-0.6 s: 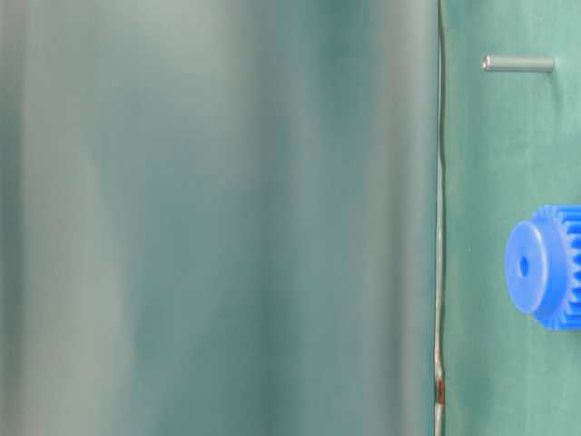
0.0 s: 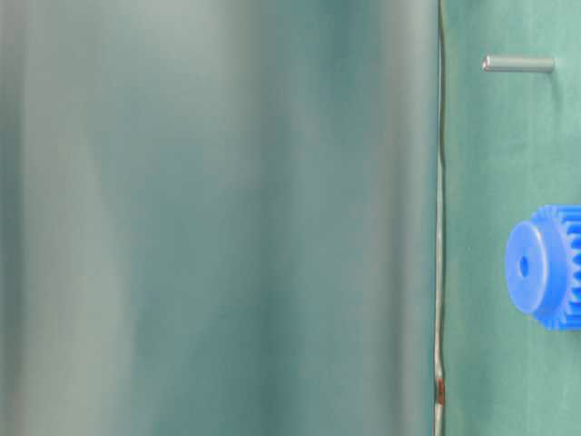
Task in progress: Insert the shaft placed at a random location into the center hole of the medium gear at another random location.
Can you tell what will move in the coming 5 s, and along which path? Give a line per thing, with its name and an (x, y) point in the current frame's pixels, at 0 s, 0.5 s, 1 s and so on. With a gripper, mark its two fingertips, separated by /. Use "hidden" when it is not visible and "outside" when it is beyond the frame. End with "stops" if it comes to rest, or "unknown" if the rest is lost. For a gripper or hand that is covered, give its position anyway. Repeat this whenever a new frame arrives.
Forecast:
silver metal shaft: (518, 64) (518, 64) (518, 64) (518, 64) (518, 64) (500, 69) (451, 70) (430, 98) (435, 146) (441, 187) (446, 216)
black robot gripper: outside outside (490, 73)/(466, 67) (493, 82)/(470, 75) (490, 82)/(480, 80) (471, 85)/(465, 84) (421, 86)/(416, 84) (399, 115)/(395, 112) (403, 164)/(398, 160) (407, 206)/(402, 202) (412, 236)/(407, 232)

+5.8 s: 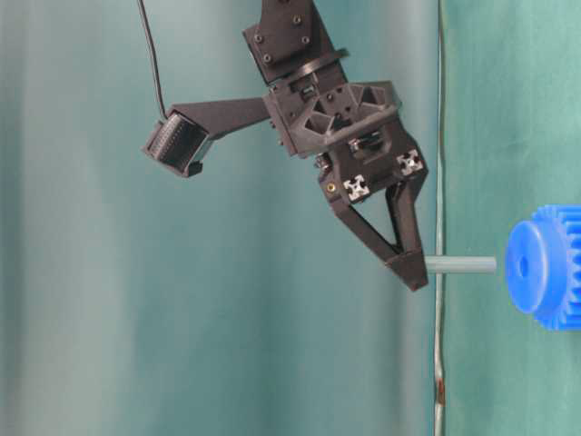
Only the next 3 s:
silver metal shaft: (456, 264) (482, 264) (515, 268) (544, 266) (553, 264) (553, 264) hidden
black robot gripper: (419, 285)/(415, 281) (447, 286)/(442, 282) (481, 290)/(476, 285) (509, 287)/(504, 282) (518, 287)/(513, 282) (520, 289)/(511, 281) (528, 295)/(502, 275)

